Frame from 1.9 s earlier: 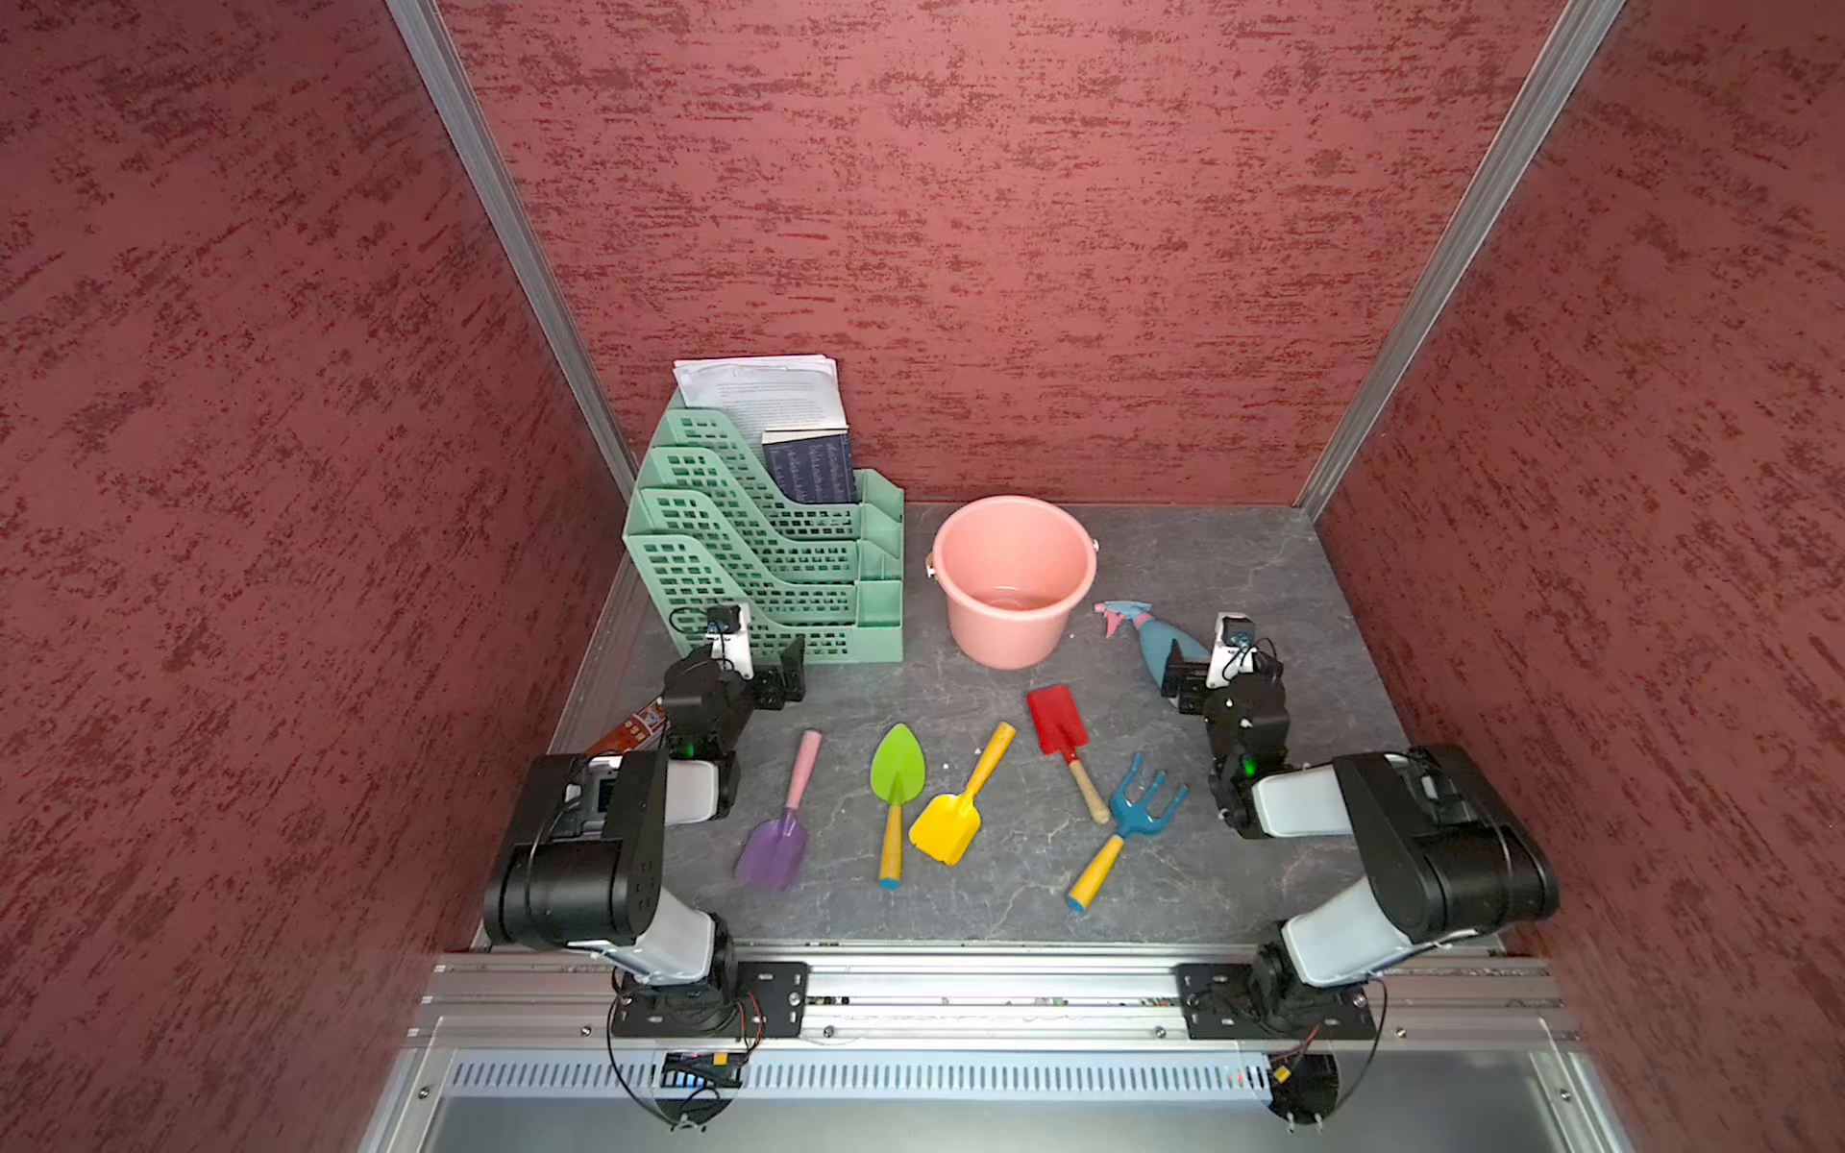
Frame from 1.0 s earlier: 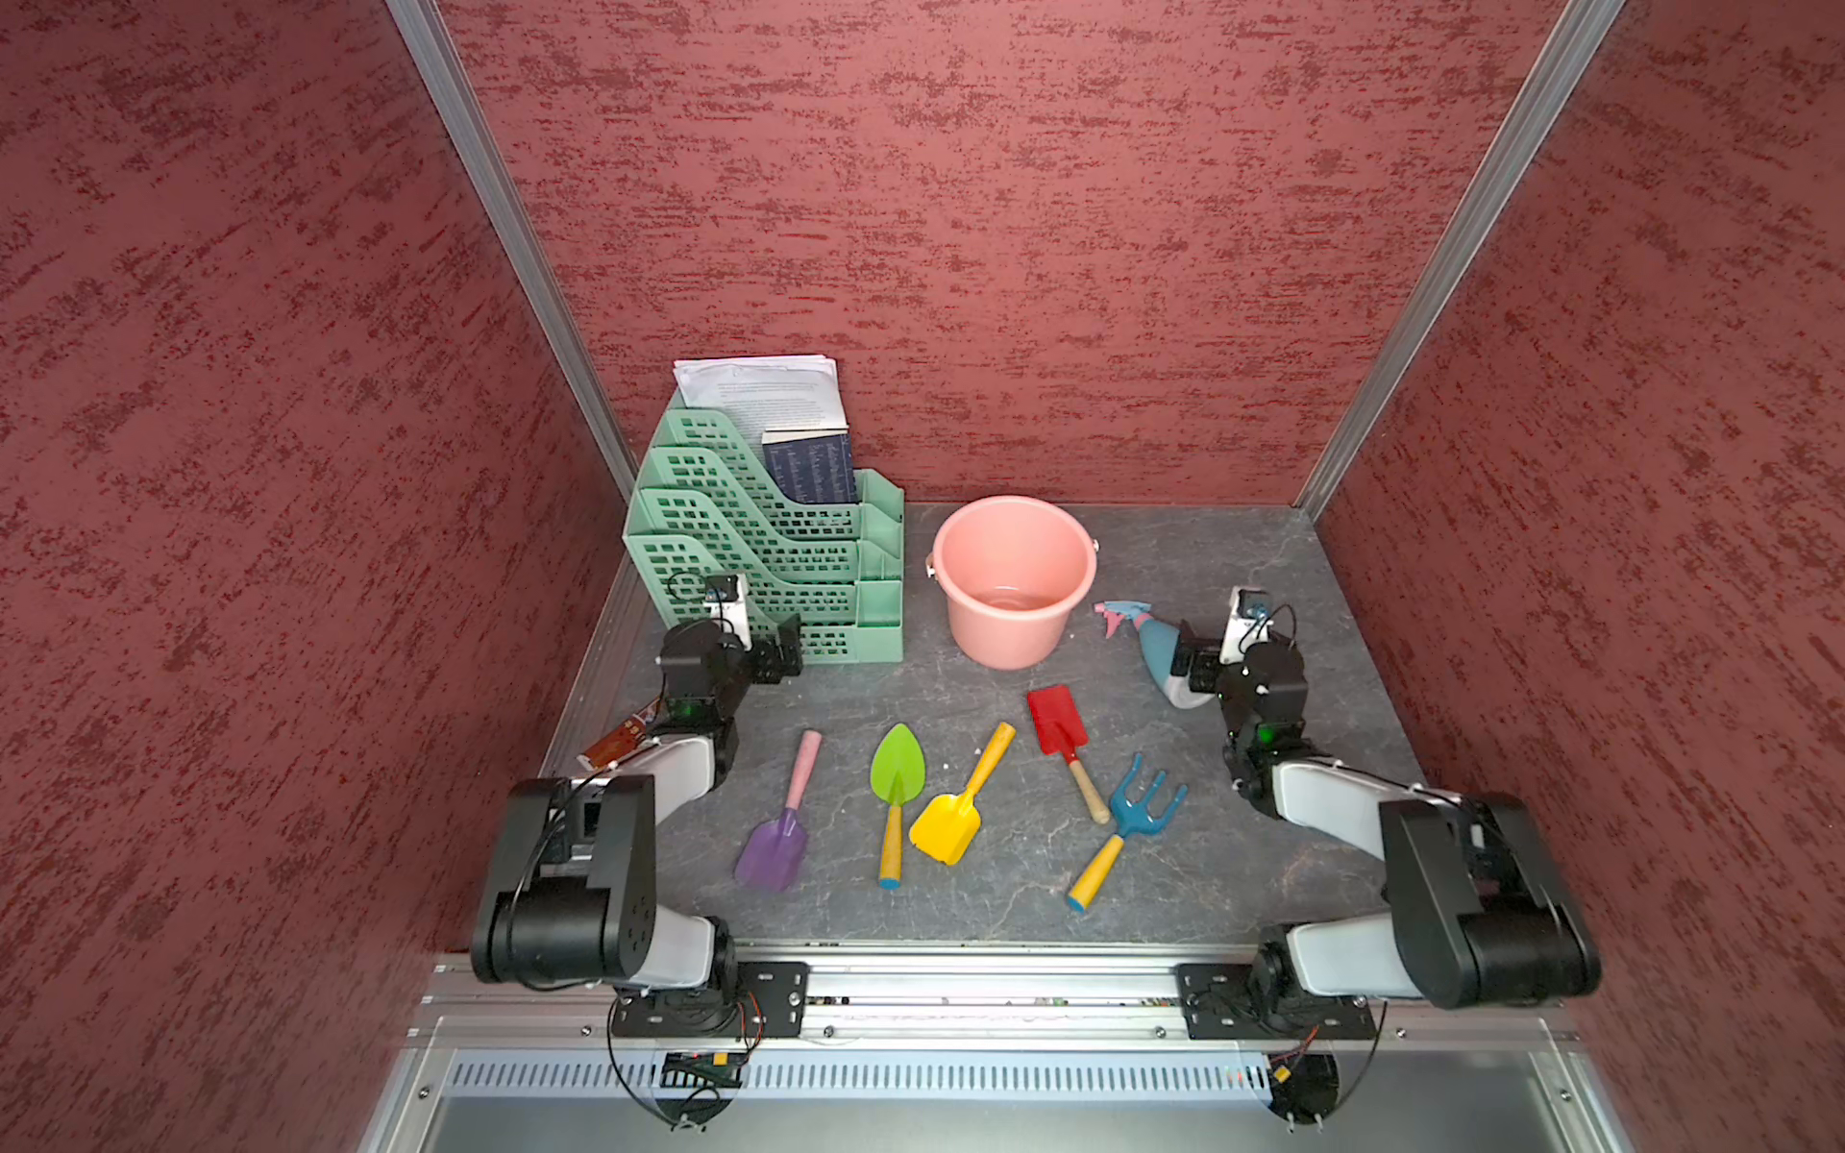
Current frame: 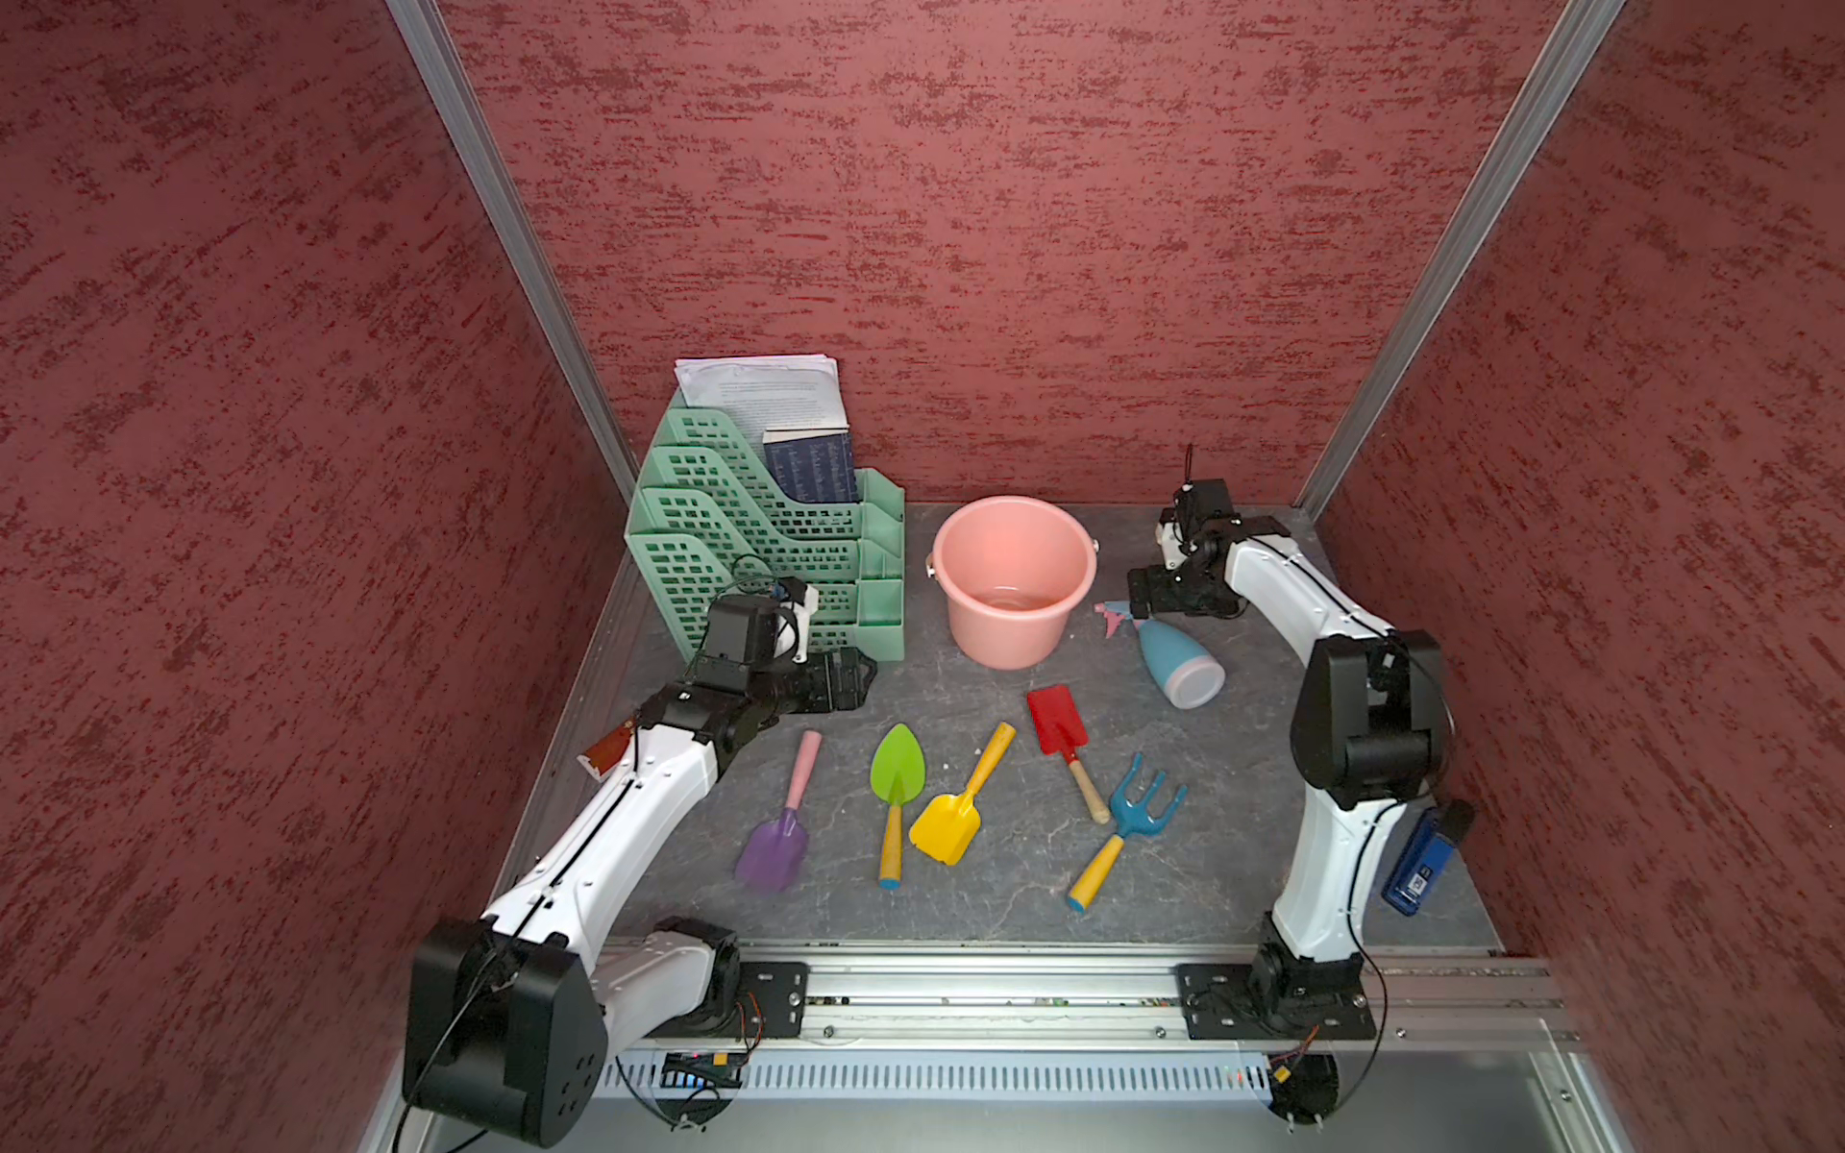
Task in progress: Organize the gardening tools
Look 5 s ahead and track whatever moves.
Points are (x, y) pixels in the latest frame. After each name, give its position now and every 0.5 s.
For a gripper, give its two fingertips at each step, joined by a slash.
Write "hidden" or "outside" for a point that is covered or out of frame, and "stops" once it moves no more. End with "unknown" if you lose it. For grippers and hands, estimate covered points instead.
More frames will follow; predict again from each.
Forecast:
blue spray bottle: (1168, 654) (1168, 654) (1168, 654) (1168, 660) (1167, 659) (1166, 624) (1170, 585) (1163, 565) (1155, 546) stops
robot's right gripper: (1136, 607)/(1199, 605) (1135, 613)/(1181, 608) (1129, 622)/(1166, 615) (1141, 626)/(1160, 622) (1147, 626)/(1167, 624) (1161, 574)/(1182, 576) (1183, 540)/(1204, 545) (1178, 537)/(1199, 540) (1170, 515)/(1191, 518) (1151, 508)/(1171, 510) (1150, 517)/(1174, 518)

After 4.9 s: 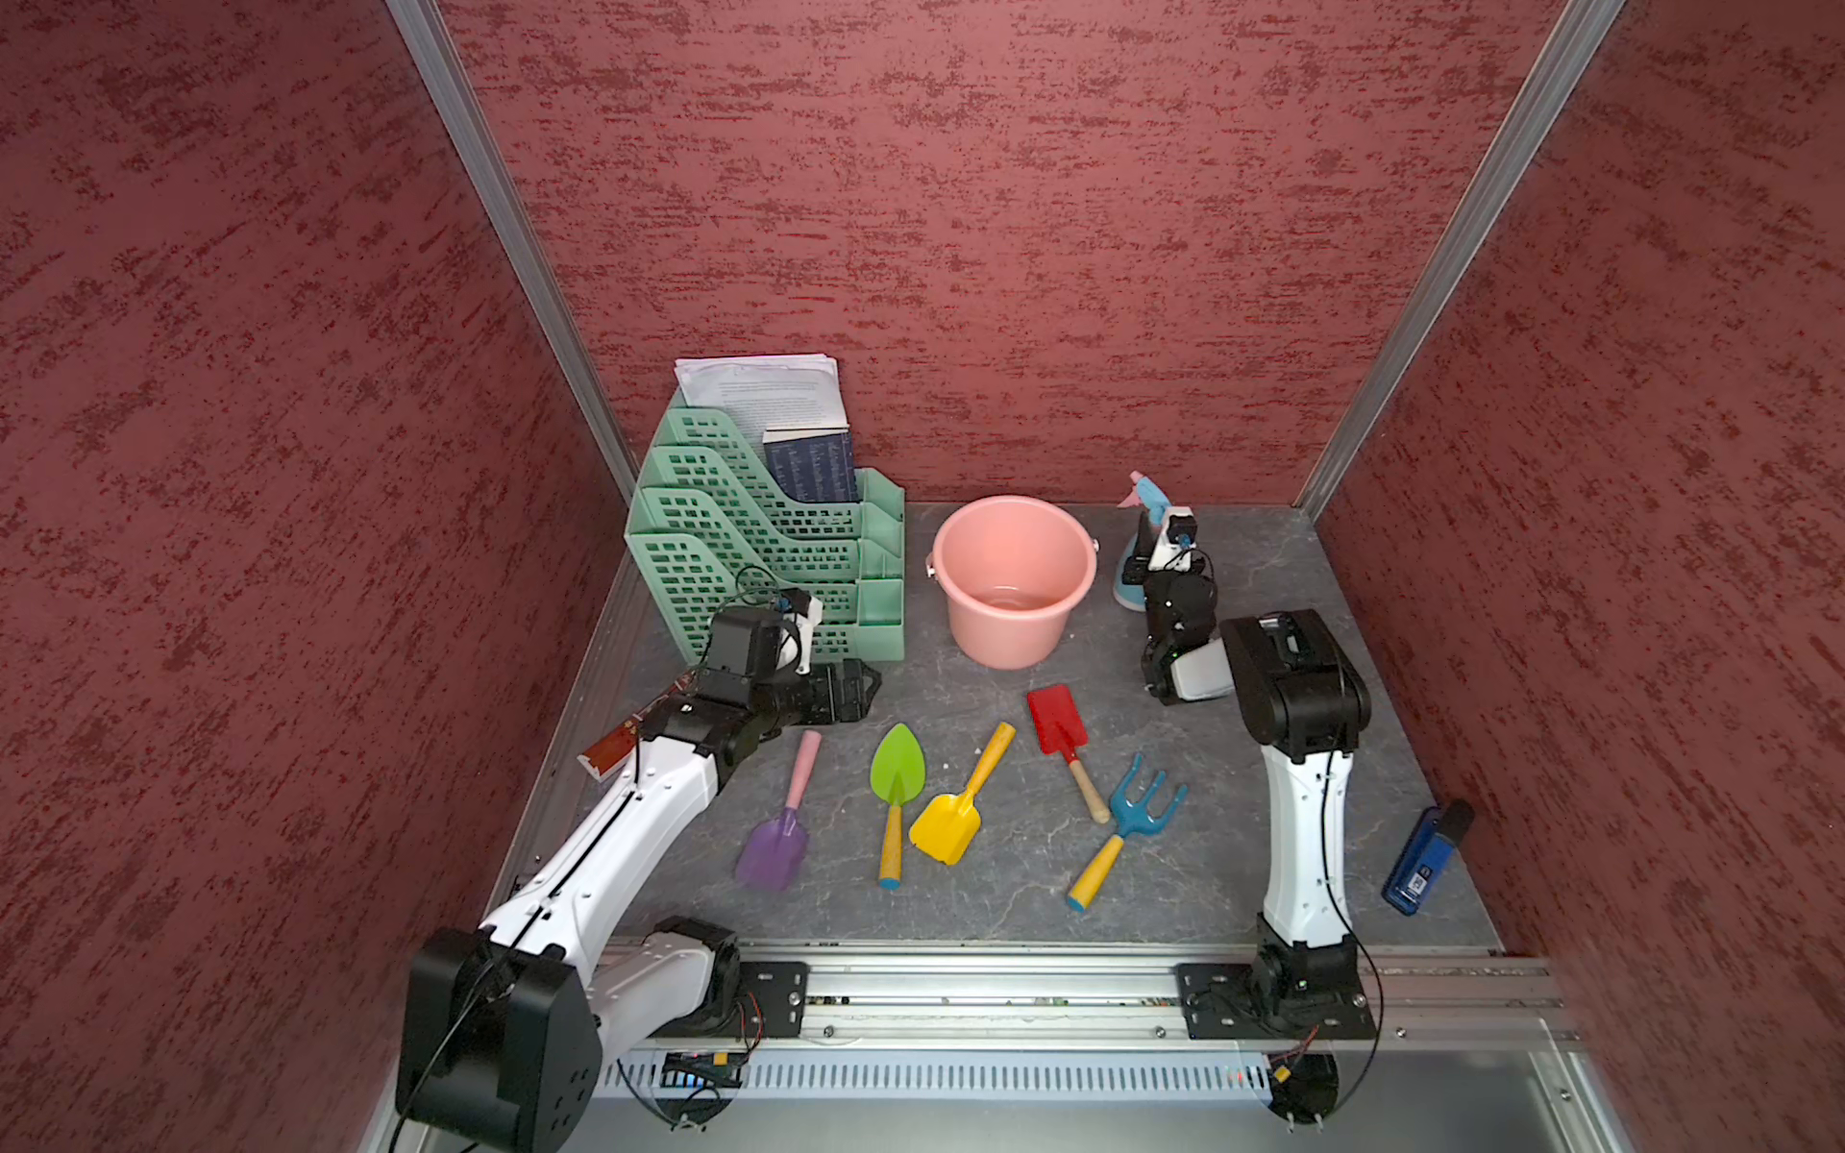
purple shovel with pink handle: (781, 822) (781, 822) (781, 822) (781, 822) (781, 822) (781, 822) (789, 822) (808, 814) (874, 770) (914, 734) (915, 713)
robot's left gripper: (817, 682)/(880, 680) (815, 681)/(878, 679) (811, 680)/(875, 679) (792, 716)/(859, 709) (785, 738)/(854, 733) (787, 749)/(842, 750) (800, 757)/(820, 758) (803, 753)/(820, 751) (834, 686)/(850, 677) (843, 682)/(852, 665) (828, 673)/(833, 655)
robot's right gripper: (1151, 515)/(1172, 516) (1131, 533)/(1189, 536) (1154, 537)/(1224, 547) (1161, 550)/(1237, 570) (1125, 659)/(1198, 677) (1081, 708)/(1152, 716) (1087, 710)/(1157, 718) (1061, 741)/(1126, 741) (989, 779)/(1042, 753) (948, 772)/(999, 732) (937, 740)/(991, 704)

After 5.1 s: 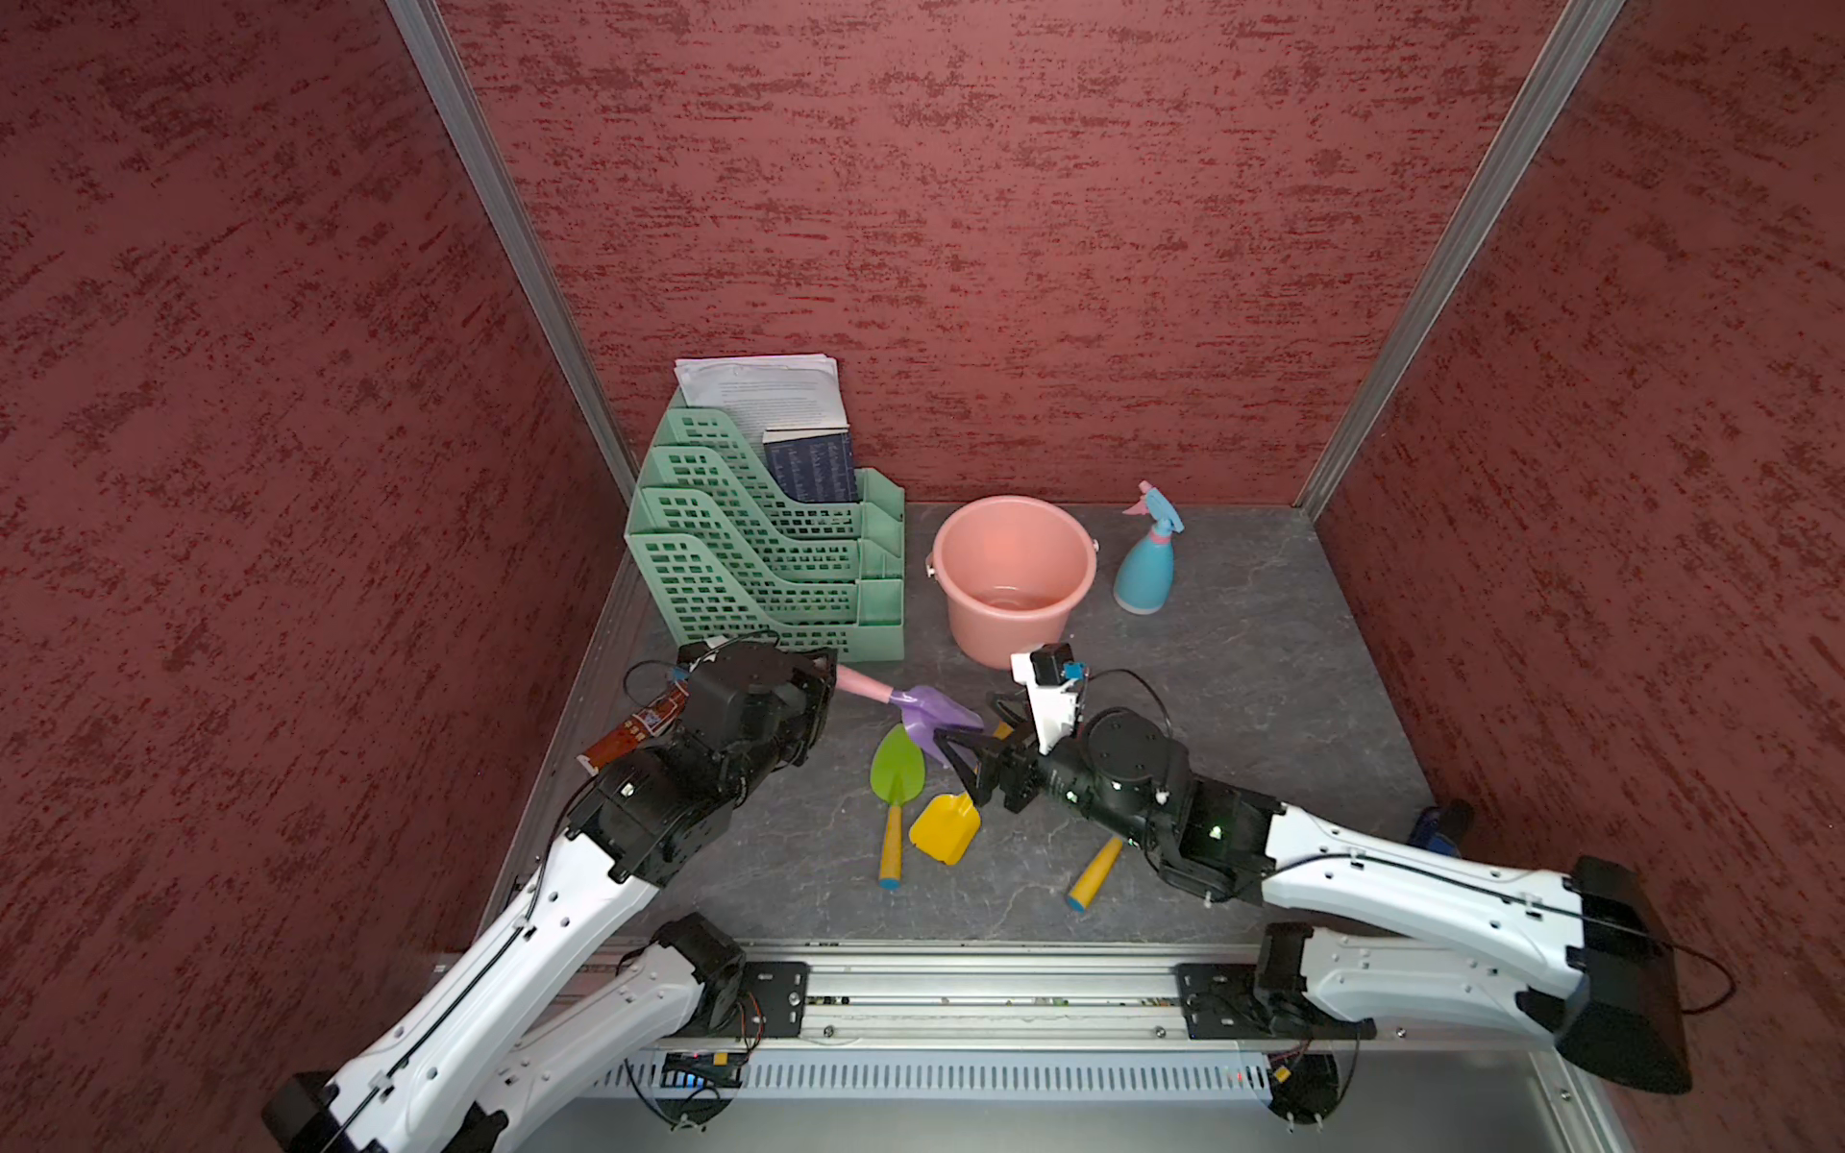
purple shovel with pink handle: (914, 709) (919, 709) (924, 709) (972, 700) (1008, 725) (1010, 754) (1011, 756) (1003, 742) (997, 684) (996, 629) (997, 611)
robot's left gripper: (828, 672)/(833, 654) (830, 677)/(834, 659) (837, 676)/(842, 656) (830, 646)/(891, 608) (901, 682)/(955, 736) (963, 737)/(984, 789) (978, 750)/(993, 791) (992, 768)/(998, 785) (976, 710)/(985, 722) (1007, 633)/(1015, 645) (1016, 627)/(1023, 639)
robot's right gripper: (935, 736)/(985, 703) (932, 720)/(962, 700) (937, 717)/(941, 715) (993, 708)/(998, 706) (1037, 722)/(1041, 719) (1034, 768)/(1037, 764) (1032, 760)/(1034, 756) (1024, 762)/(1038, 739) (1037, 782)/(1081, 739) (985, 716)/(1016, 681) (963, 709)/(984, 681)

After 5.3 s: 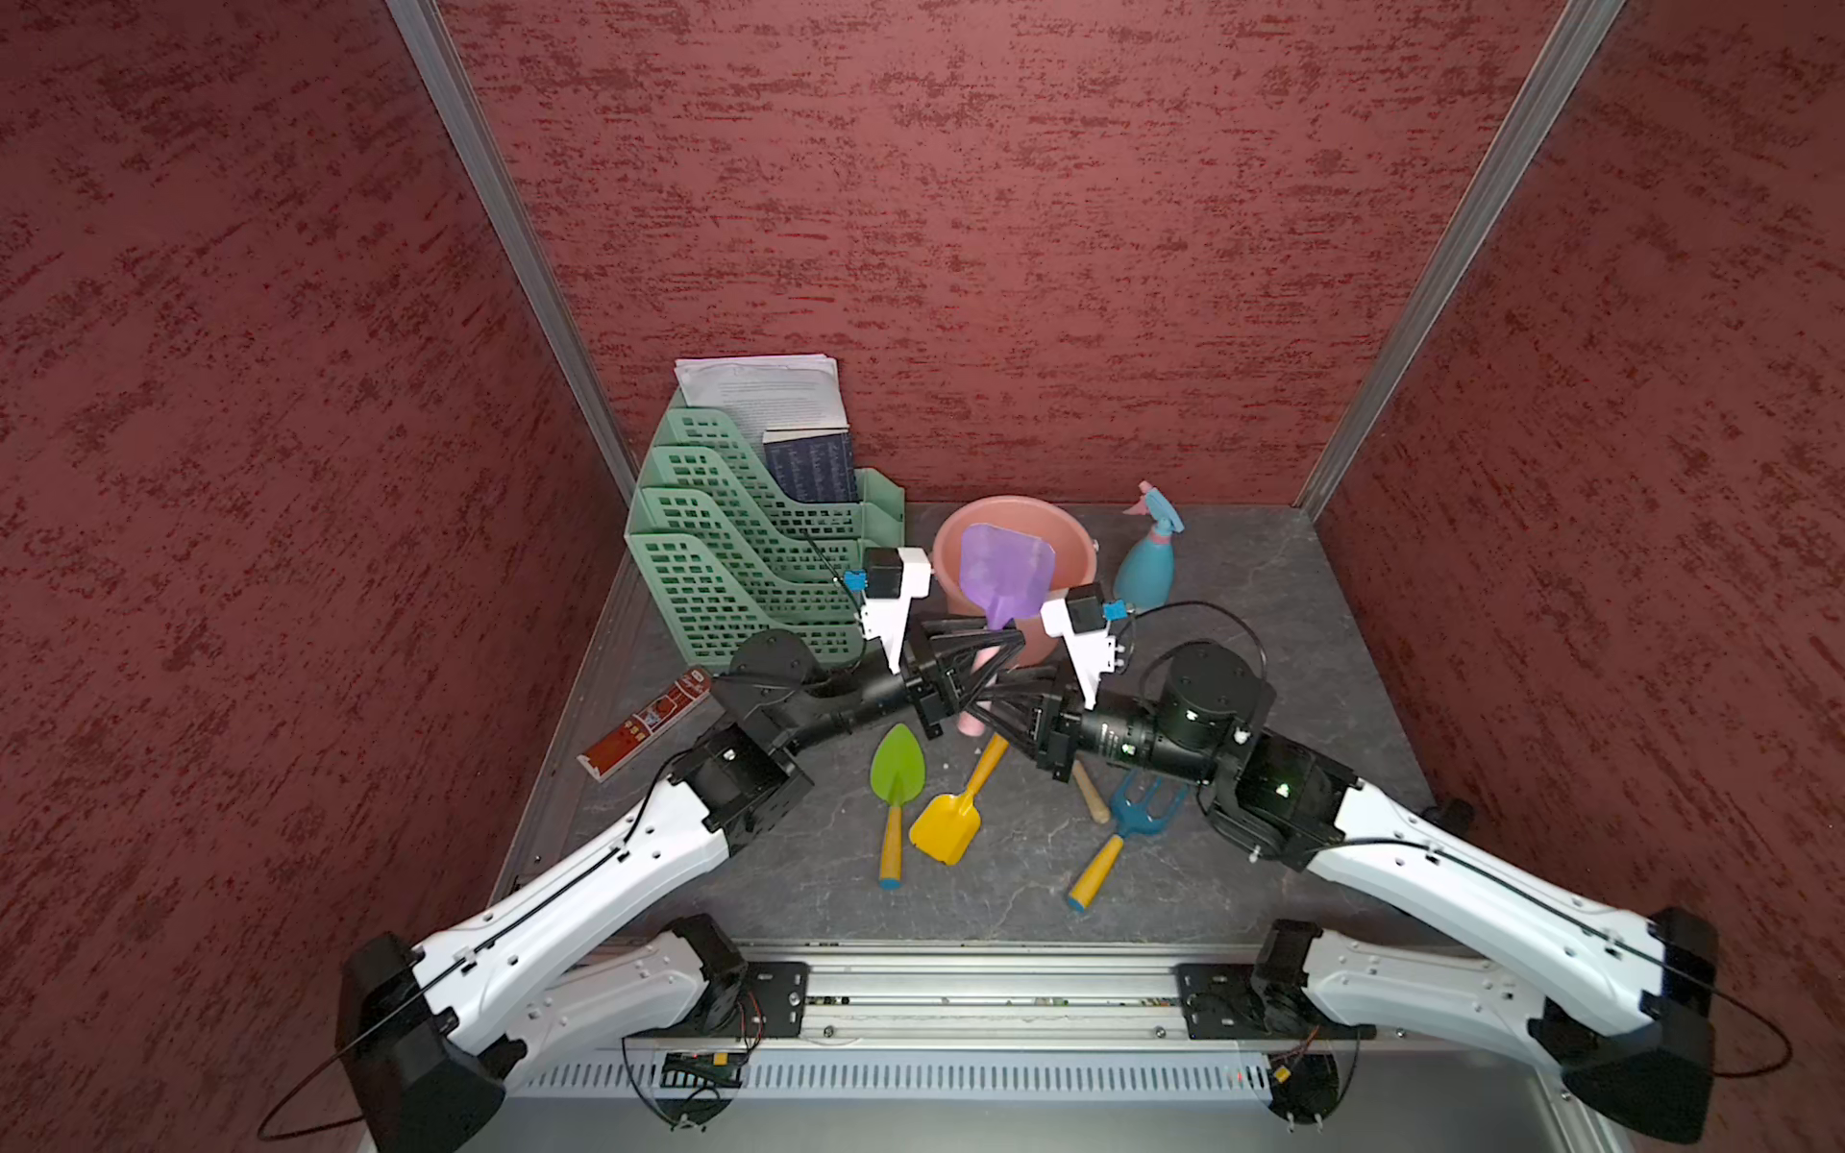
purple shovel with pink handle: (997, 611) (1009, 552) (1020, 494) (1009, 478) (1009, 544) (1010, 573) stops
green trowel with yellow handle: (896, 793) (896, 793) (896, 793) (896, 793) (896, 793) (896, 793) (896, 793) (896, 793) (895, 793) (899, 731) (923, 614)
robot's left gripper: (1015, 627)/(1022, 638) (935, 609)/(979, 670) (881, 666)/(936, 710) (863, 675)/(922, 705) (850, 680)/(913, 692) (839, 724)/(908, 719) (837, 827)/(903, 824) (853, 848)/(899, 849) (867, 861)/(903, 863) (862, 853)/(880, 853) (909, 685)/(928, 688)
robot's right gripper: (963, 694)/(969, 685) (996, 651)/(1008, 642) (1005, 559)/(1019, 555) (1001, 536)/(1015, 534) (994, 542)/(1030, 537) (1006, 527)/(1055, 522) (1049, 601)/(1103, 597) (1064, 678)/(1122, 673) (1065, 682)/(1125, 678) (1069, 693)/(1129, 689) (1064, 705)/(1121, 704)

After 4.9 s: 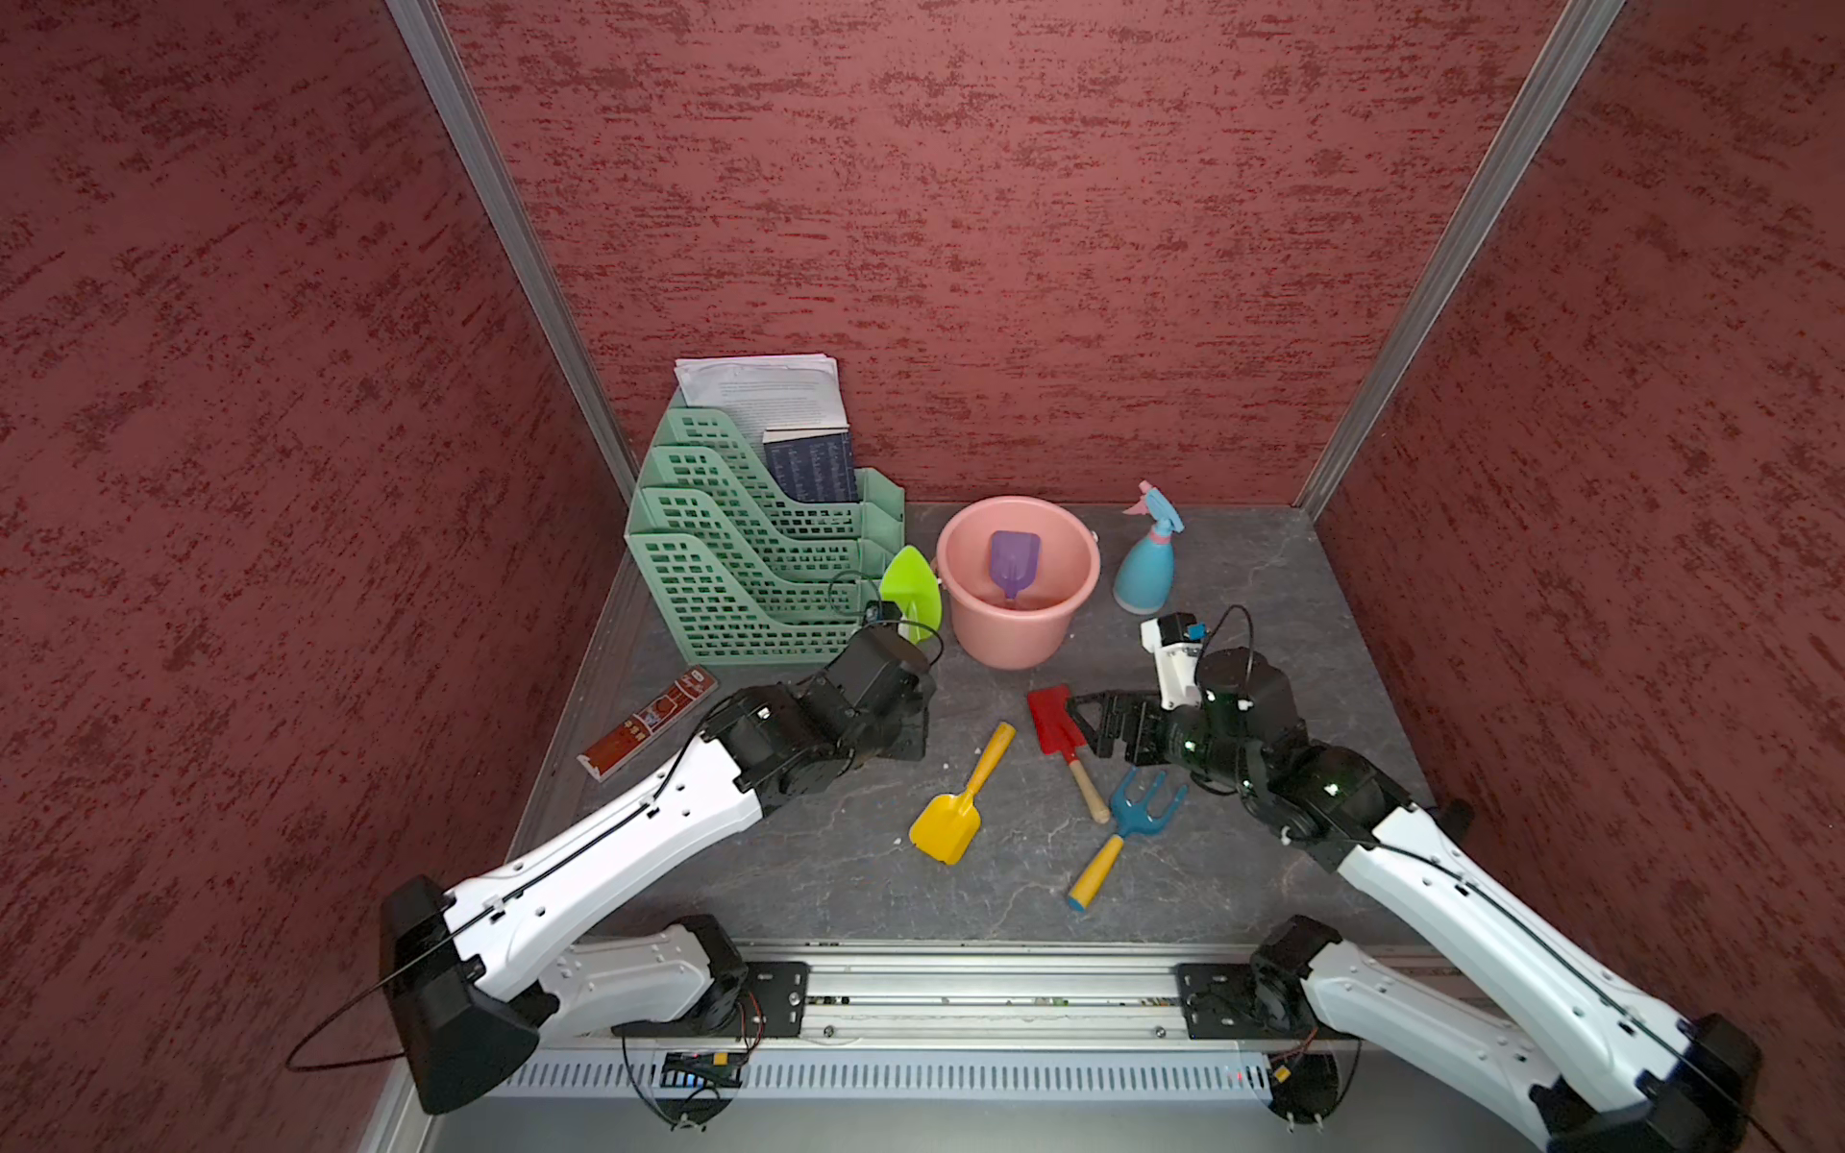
green trowel with yellow handle: (908, 631) (998, 524) (1017, 484) (1022, 508) (1017, 563) stops
blue hand rake with yellow handle: (1127, 827) (1127, 827) (1127, 827) (1127, 827) (1127, 827) (1127, 827) (1127, 827) (1127, 827) (1127, 829) (1134, 833) (1159, 799)
robot's left gripper: (898, 706)/(918, 708) (987, 560)/(1006, 566) (1003, 530)/(1019, 536) (1002, 531)/(1031, 541) (986, 535)/(1051, 559) (954, 605)/(1024, 633) (909, 635)/(983, 659) (891, 651)/(966, 671) (890, 654)/(964, 674) (878, 651)/(954, 670) (873, 656)/(949, 675)
robot's right gripper: (1065, 706)/(1123, 705) (1059, 693)/(1113, 693) (1049, 686)/(1103, 687) (1051, 688)/(1105, 689) (1062, 721)/(1120, 729) (1074, 821)/(1141, 829) (1077, 864)/(1150, 887) (1080, 858)/(1136, 886) (1077, 858)/(1120, 883) (1085, 864)/(1101, 874) (1135, 856)/(1152, 867)

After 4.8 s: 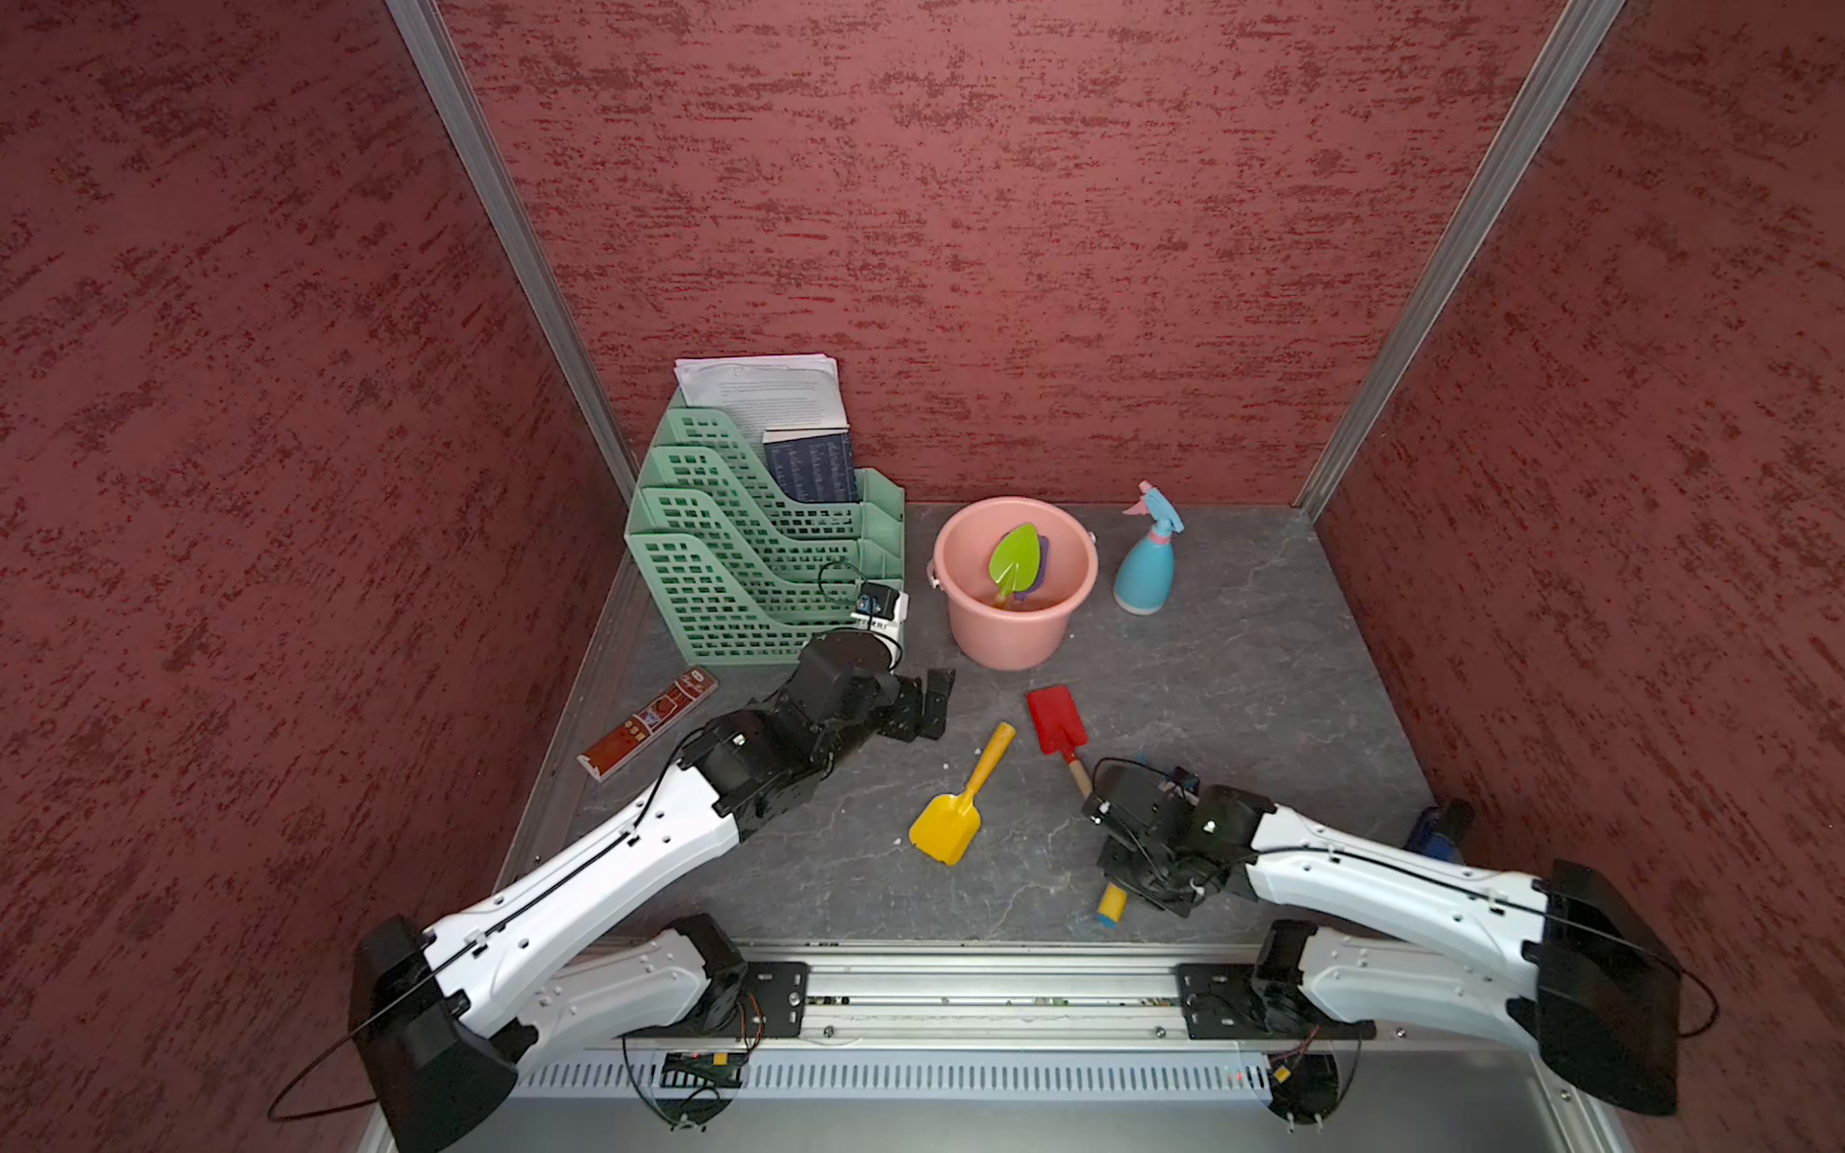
blue hand rake with yellow handle: (1150, 842) (1176, 712) (1096, 553) (1036, 506) (1008, 508) (1012, 553) (1015, 572) stops
robot's left gripper: (875, 655)/(951, 674) (874, 664)/(949, 681) (896, 686)/(964, 705) (893, 705)/(955, 720) (887, 705)/(948, 718) (883, 708)/(945, 719) (878, 714)/(940, 722) (875, 719)/(938, 728) stops
robot's right gripper: (1114, 870)/(1131, 881) (1143, 755)/(1161, 764) (1078, 599)/(1097, 602) (1026, 525)/(1043, 526) (998, 540)/(1014, 540) (977, 548)/(1033, 547) (1013, 551)/(1086, 554) (1062, 696)/(1131, 697) (1065, 770)/(1126, 769) (1062, 796)/(1111, 791) (1058, 795)/(1093, 790)

